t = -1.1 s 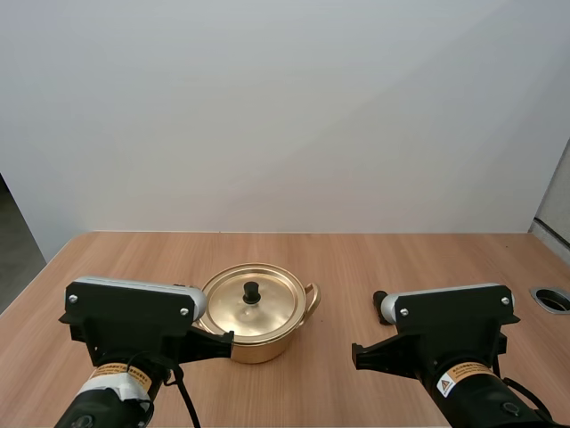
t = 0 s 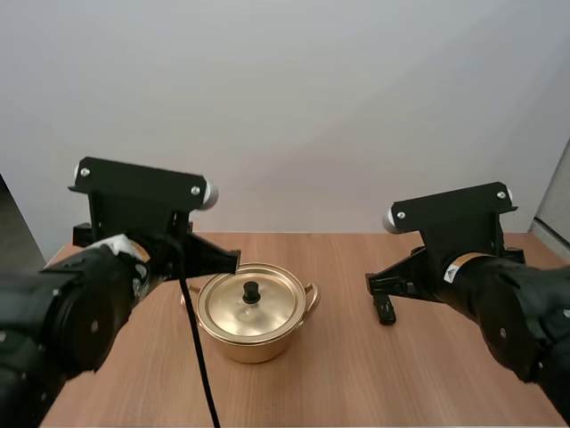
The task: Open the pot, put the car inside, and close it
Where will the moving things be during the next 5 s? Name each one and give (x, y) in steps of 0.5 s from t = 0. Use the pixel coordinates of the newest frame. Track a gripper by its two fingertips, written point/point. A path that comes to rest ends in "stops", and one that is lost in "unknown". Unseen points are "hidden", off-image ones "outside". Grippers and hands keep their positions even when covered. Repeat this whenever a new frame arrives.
gold pot lid with black knob: (251, 303) (251, 303) (251, 303) (250, 302) (250, 262) (250, 181) (247, 123) (244, 66) (242, 52) (247, 151) (250, 267)
small black toy car: (384, 308) (384, 308) (384, 308) (384, 308) (383, 306) (366, 304) (322, 307) (278, 311) (245, 327) stops
robot's left gripper: (185, 233)/(185, 233) (232, 252)/(252, 257) (243, 278)/(269, 294) (249, 290)/(262, 297) (249, 258)/(262, 265) (242, 132)/(259, 140) (235, 42)/(255, 50) (227, 12)/(249, 19) (229, 22)/(252, 28) (241, 132)/(258, 138) (248, 249)/(261, 254)
robot's right gripper: (418, 260)/(418, 260) (383, 240)/(410, 235) (369, 278)/(405, 267) (367, 303)/(401, 293) (370, 311)/(393, 306) (375, 286)/(393, 281) (318, 246)/(335, 239) (251, 307)/(265, 297) (268, 289)/(276, 284) (364, 221)/(364, 221) (395, 215)/(395, 215)

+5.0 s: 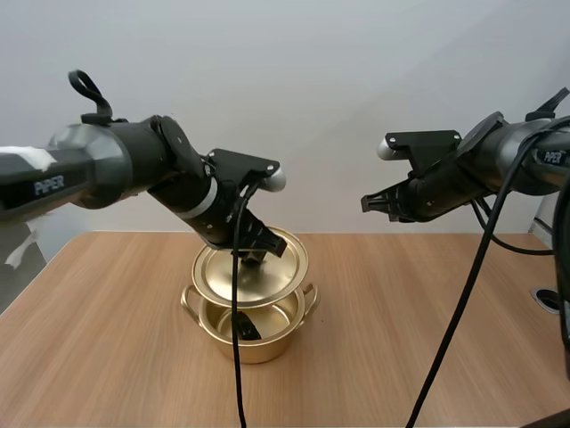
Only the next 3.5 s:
gold pot lid with black knob: (250, 267) (249, 288) (251, 297) (251, 302) stops
robot's left gripper: (248, 249)/(261, 254) (247, 272)/(260, 277) (244, 271)/(264, 279) (227, 167)/(227, 167) (175, 122)/(175, 122) (159, 201)/(159, 201) (165, 256)/(165, 256) (171, 281)/(171, 281)
robot's right gripper: (395, 215)/(395, 215) (394, 215)/(394, 215) (391, 217)/(391, 217) (360, 212)/(360, 212) (369, 164)/(369, 164) (375, 216)/(375, 216) (353, 236)/(353, 236) (379, 255)/(379, 255)

